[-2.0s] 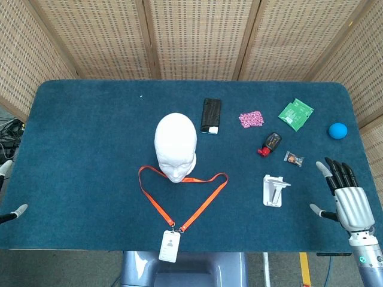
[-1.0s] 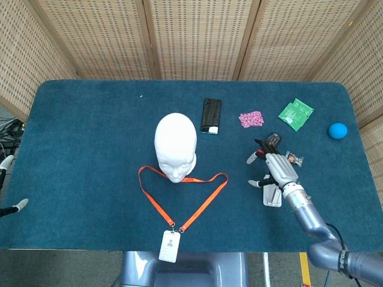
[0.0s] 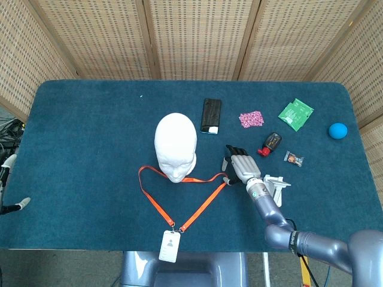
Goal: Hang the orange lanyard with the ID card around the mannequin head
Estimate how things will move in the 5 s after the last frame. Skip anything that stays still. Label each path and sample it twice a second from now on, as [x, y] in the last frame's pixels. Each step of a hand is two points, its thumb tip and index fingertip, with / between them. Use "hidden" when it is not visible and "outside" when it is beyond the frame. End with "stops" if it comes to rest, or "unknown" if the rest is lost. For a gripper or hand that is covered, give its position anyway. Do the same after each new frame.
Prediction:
left robot hand: [29, 199]/[16, 155] [30, 199]/[17, 155] [31, 199]/[17, 155] [33, 198]/[19, 154] [61, 187]/[56, 147] [109, 174]/[115, 146] [134, 168]/[140, 154] [144, 167]/[148, 160] [147, 169]/[151, 165] [148, 170]/[149, 167] [143, 172]/[145, 170]
right robot hand: [224, 178]/[223, 170] [223, 179]/[223, 171] [222, 177]/[223, 173] [220, 176]/[223, 174] [221, 179]/[224, 177] [221, 181]/[223, 179] [220, 182]/[222, 179] [220, 182]/[222, 179] [219, 182]/[222, 180] [220, 183]/[221, 181] [219, 187]/[221, 186]

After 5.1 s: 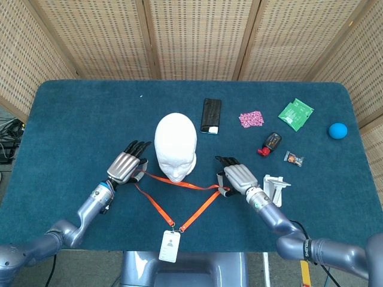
orange lanyard with ID card: [179, 219] [178, 221] [177, 223] [177, 222] [176, 208] [179, 181] [185, 156] [188, 147] [188, 152] [184, 159] [181, 163]
left robot hand: [142, 173]/[144, 170] [141, 178]/[143, 176] [141, 180]/[143, 177] [138, 178]/[140, 175] [135, 162]/[137, 159] [133, 140]/[135, 137] [134, 122]/[136, 119] [139, 112]/[141, 105] [144, 114]/[146, 87] [126, 126]/[122, 82] [93, 136]/[86, 90]
right robot hand: [219, 188]/[221, 187] [216, 198]/[218, 196] [213, 202]/[214, 200] [212, 203]/[214, 200] [215, 182]/[217, 179] [222, 153]/[225, 150] [230, 126]/[232, 123] [232, 106]/[234, 102] [232, 109]/[234, 89] [244, 122]/[249, 81] [263, 136]/[269, 93]

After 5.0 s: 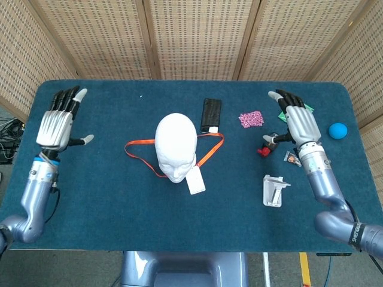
orange lanyard with ID card: [181, 163] [181, 163] [181, 163] [181, 163] [181, 163] [181, 165] [182, 172] [182, 182] [183, 190] stops
left robot hand: [93, 136]/[86, 90] [41, 176]/[23, 130] [36, 181]/[18, 136] [39, 181]/[21, 135] [40, 181]/[23, 135] [41, 181]/[25, 135] [42, 181]/[26, 135] [43, 181]/[27, 136] [43, 181]/[27, 136] [43, 183]/[28, 138] [43, 186]/[28, 141]
right robot hand: [263, 136]/[269, 93] [274, 161]/[266, 134] [246, 203]/[231, 180] [216, 207]/[203, 187] [207, 204]/[196, 188] [209, 208]/[199, 193] [211, 218]/[201, 205] [215, 234]/[202, 221] [214, 242]/[200, 229] [224, 223]/[209, 212] [244, 200]/[228, 191]

